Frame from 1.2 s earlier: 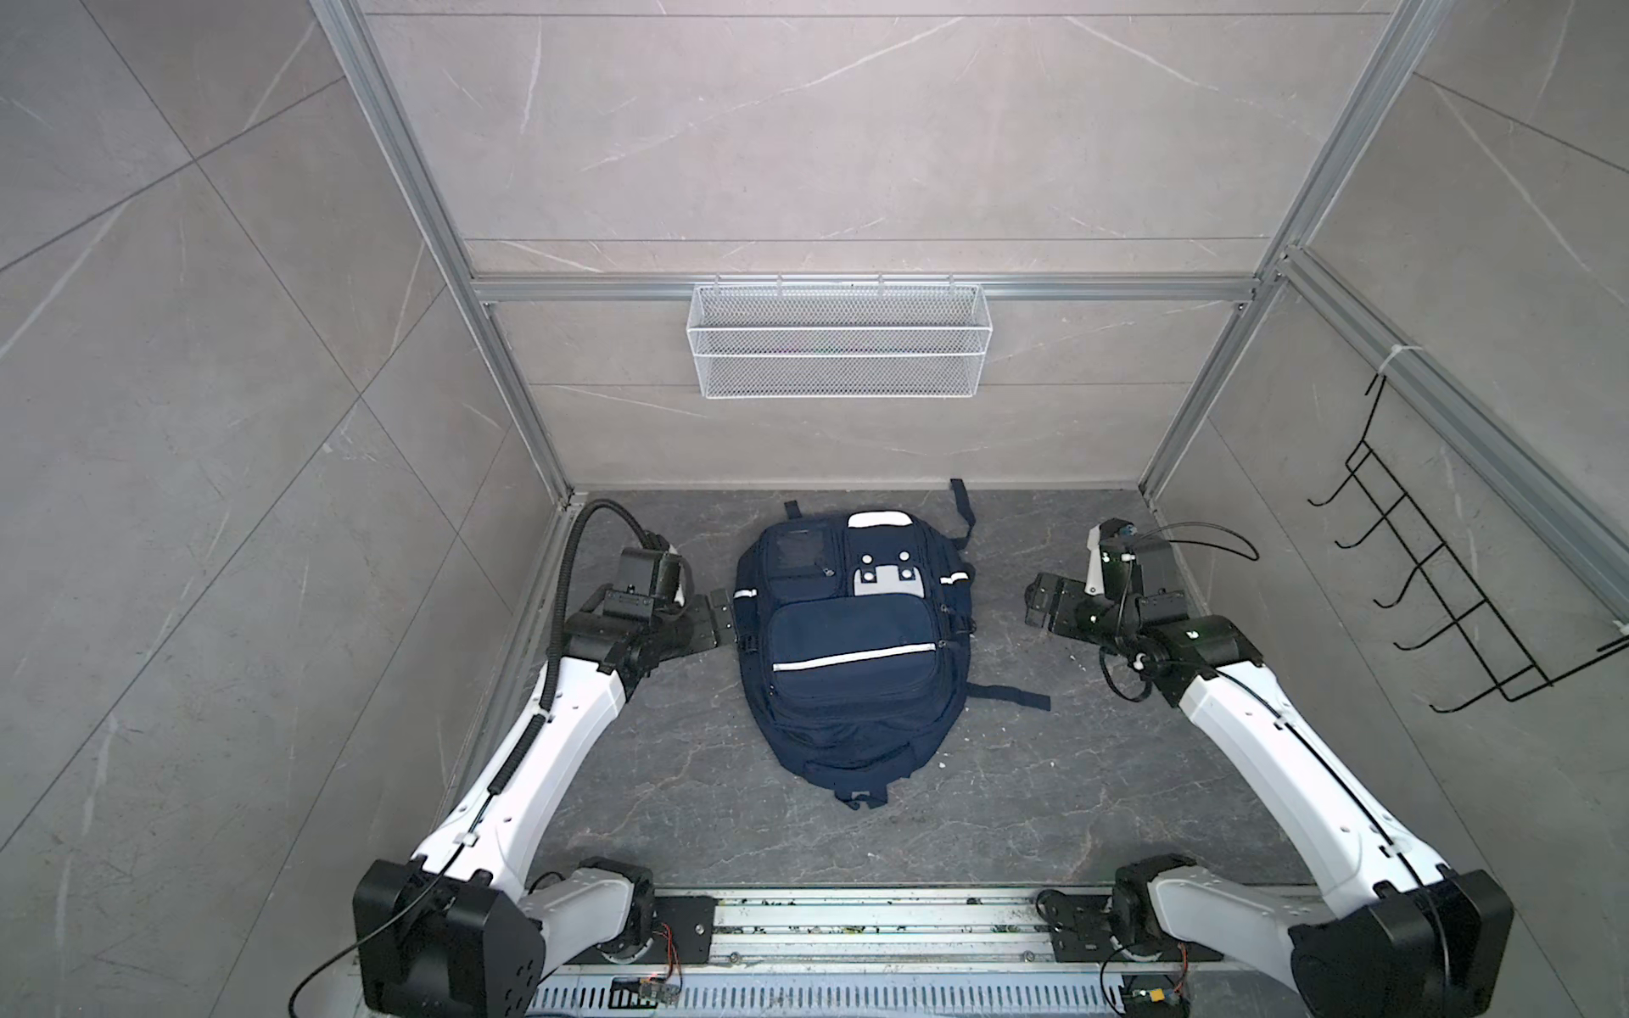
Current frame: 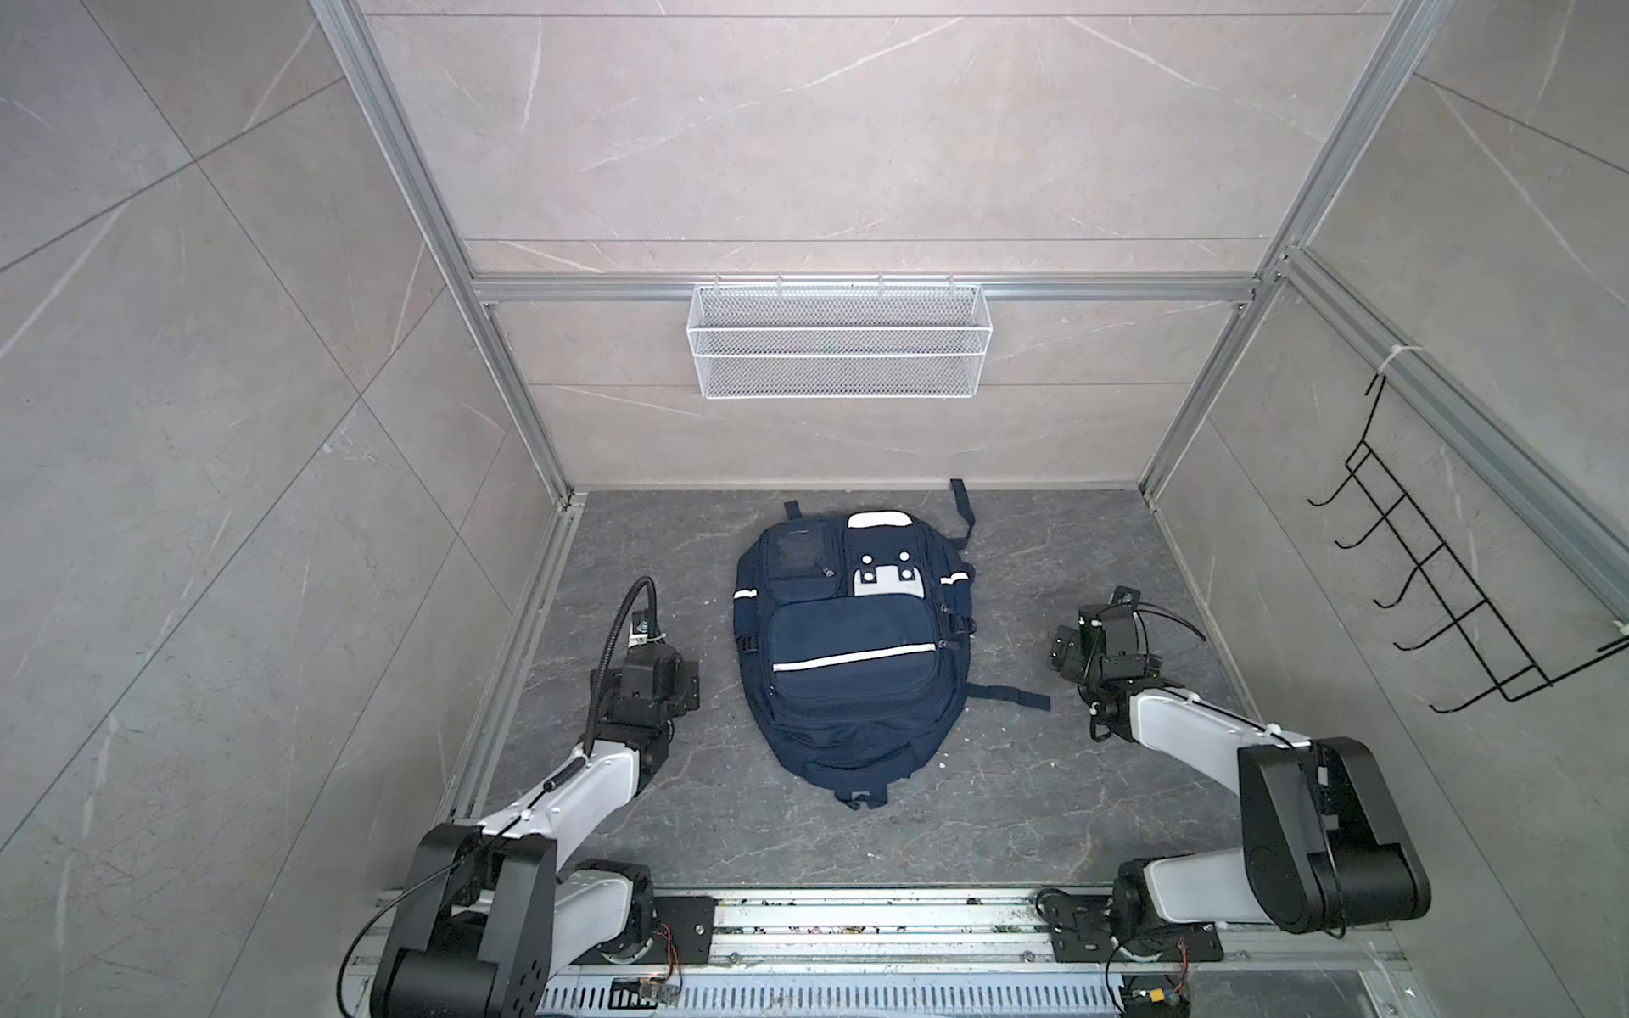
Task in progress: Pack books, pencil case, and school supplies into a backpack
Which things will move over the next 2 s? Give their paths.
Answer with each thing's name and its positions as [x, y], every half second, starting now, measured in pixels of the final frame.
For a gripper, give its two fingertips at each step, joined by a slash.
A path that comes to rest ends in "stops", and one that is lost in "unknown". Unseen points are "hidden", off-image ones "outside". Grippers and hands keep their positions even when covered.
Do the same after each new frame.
left gripper: [639, 618]/[654, 624] [616, 598]/[631, 601] stops

